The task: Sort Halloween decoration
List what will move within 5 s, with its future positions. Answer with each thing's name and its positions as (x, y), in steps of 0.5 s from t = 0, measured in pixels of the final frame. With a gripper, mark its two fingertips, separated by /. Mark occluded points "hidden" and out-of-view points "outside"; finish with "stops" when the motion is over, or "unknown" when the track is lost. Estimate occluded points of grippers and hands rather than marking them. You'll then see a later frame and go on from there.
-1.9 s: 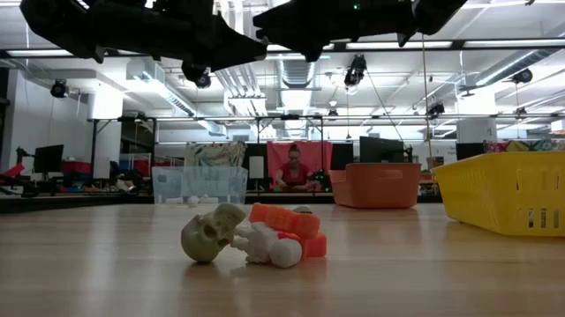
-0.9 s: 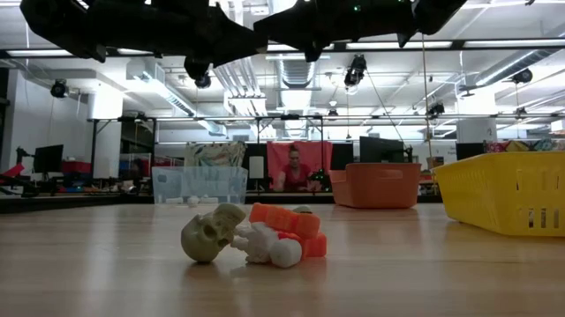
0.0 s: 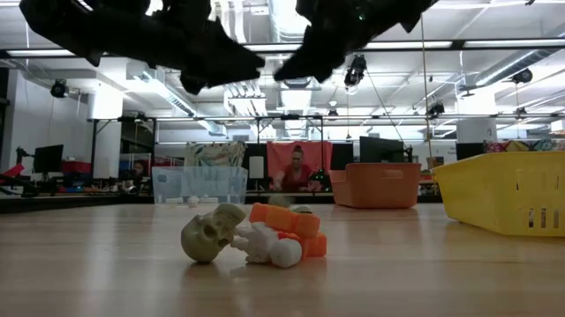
beige toy skull: (280, 203) (304, 210) (313, 211) (316, 212) (316, 212) (316, 212) (315, 212) (313, 212) (309, 211) (305, 211) (298, 204)
robot's left gripper: (259, 73)/(263, 64) (249, 132)/(248, 126) (250, 147)/(250, 141) (236, 102)/(232, 94) (248, 77)/(244, 71) (252, 70)/(249, 64) (252, 70)/(249, 64) (252, 70)/(249, 64) (252, 70)/(249, 64) (252, 69)/(249, 63) (251, 62)/(248, 55)
robot's right gripper: (275, 76)/(275, 76) (322, 120)/(322, 120) (338, 133)/(336, 134) (310, 110)/(307, 119) (320, 135)/(314, 146) (330, 178)/(317, 178) (325, 225)/(314, 218) (319, 226)/(310, 221) (316, 225)/(310, 222) (309, 213)/(305, 211) (301, 203)/(298, 202)

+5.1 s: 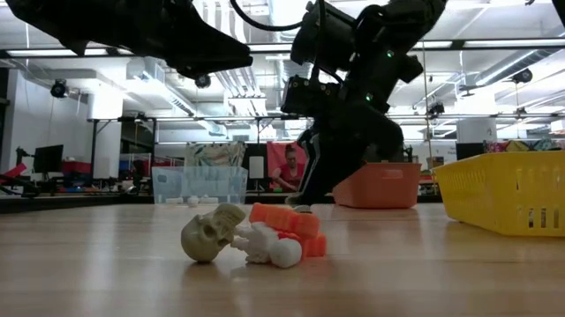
beige toy skull: (296, 202) (351, 158) hidden hidden hidden hidden hidden hidden hidden hidden hidden
robot's left gripper: (250, 60)/(248, 52) (236, 32)/(233, 21) (230, 31)/(225, 21) (230, 48)/(225, 38) (237, 94)/(235, 82) (219, 61)/(223, 47) (210, 36)/(213, 21) stops
robot's right gripper: (303, 201)/(300, 200) (357, 155)/(352, 157) (484, 122)/(477, 128) (509, 138)/(494, 149) (388, 106)/(378, 116) (309, 135)/(302, 139) (276, 183)/(268, 184) (283, 214)/(273, 212) (269, 222)/(261, 219) (263, 221)/(257, 218) (263, 227)/(262, 227)

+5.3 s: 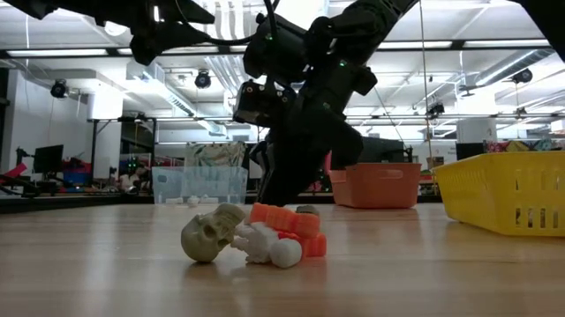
small white decoration: hidden (206, 105) (214, 118) (228, 139) (220, 170) (209, 201) stops
robot's left gripper: (209, 35)/(213, 20) outside outside outside outside (181, 1)/outside (193, 58)/(194, 41) (181, 93)/(181, 69) (74, 130)/(62, 116) outside outside
robot's right gripper: (258, 218)/(257, 218) (204, 125)/(205, 125) (217, 113)/(218, 113) (229, 135)/(230, 136) (226, 135)/(230, 136) (228, 107)/(233, 109) (273, 70)/(276, 75) (337, 60)/(337, 66) (366, 72)/(364, 77) (371, 70)/(368, 76) (371, 70)/(368, 76)

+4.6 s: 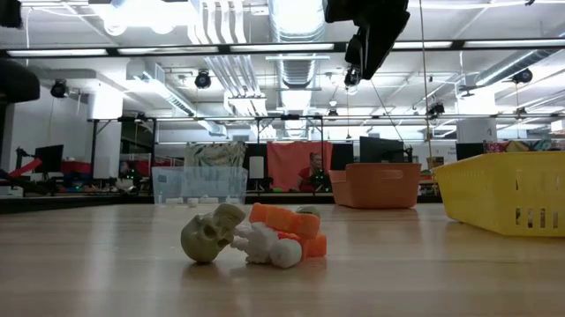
small white decoration: hidden hidden hidden hidden hidden hidden hidden hidden (198, 139) (193, 160) (190, 183)
robot's left gripper: outside outside outside outside outside outside (65, 141)/(64, 141) (193, 101)/(193, 101) (197, 147)/(197, 147) (190, 174)/(190, 174) (192, 174)/(193, 175)
robot's right gripper: (371, 70)/(368, 76) (371, 70)/(368, 76) (370, 70)/(367, 76) (370, 70)/(368, 75) (370, 70)/(368, 75) (370, 70)/(368, 75) (375, 71)/(371, 76) (385, 72)/(381, 78) (386, 70)/(383, 75) (385, 69)/(382, 75) (378, 68)/(375, 74)

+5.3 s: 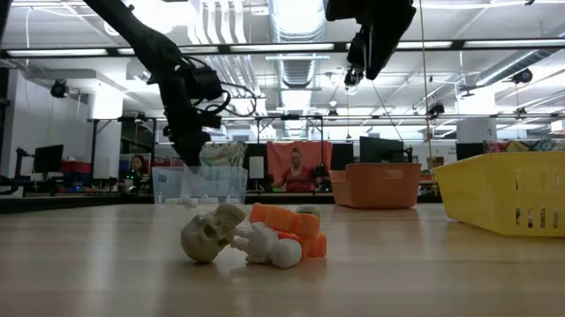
robot's left gripper: (194, 169)/(196, 170) (217, 120)/(218, 120) (235, 80)/(237, 79) (228, 65)/(229, 64) (217, 86)/(218, 86) (211, 84)/(212, 82) (204, 58)/(205, 54) (199, 46)/(198, 41) (195, 36)/(193, 31) (197, 30)/(195, 25) (197, 31)/(195, 26)
robot's right gripper: (376, 69)/(373, 75) (360, 95)/(357, 101) (345, 105)/(342, 111) (318, 89)/(317, 95) (301, 94)/(302, 101) (309, 126)/(312, 132) (320, 130)/(326, 137) (306, 138)/(313, 144) (304, 167)/(309, 168) (299, 182)/(316, 185) (293, 181)/(318, 185)

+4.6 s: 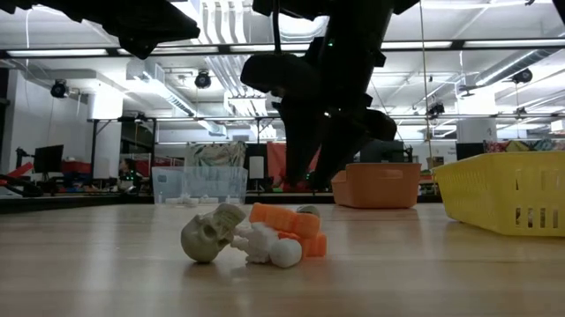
beige toy skull: (307, 216) (307, 216) (310, 215) (319, 215) (328, 215) (328, 215) (334, 214) (359, 215) (396, 217) (418, 217) (418, 217)
robot's right gripper: (296, 182)/(317, 185) (289, 182)/(315, 186) (298, 201)/(323, 204) (301, 217)/(325, 219) (313, 225)/(333, 226) (311, 225)/(330, 225) (308, 223)/(326, 223) (313, 222)/(317, 222) (344, 165)/(345, 168) (395, 158)/(385, 162) (421, 197)/(398, 198)

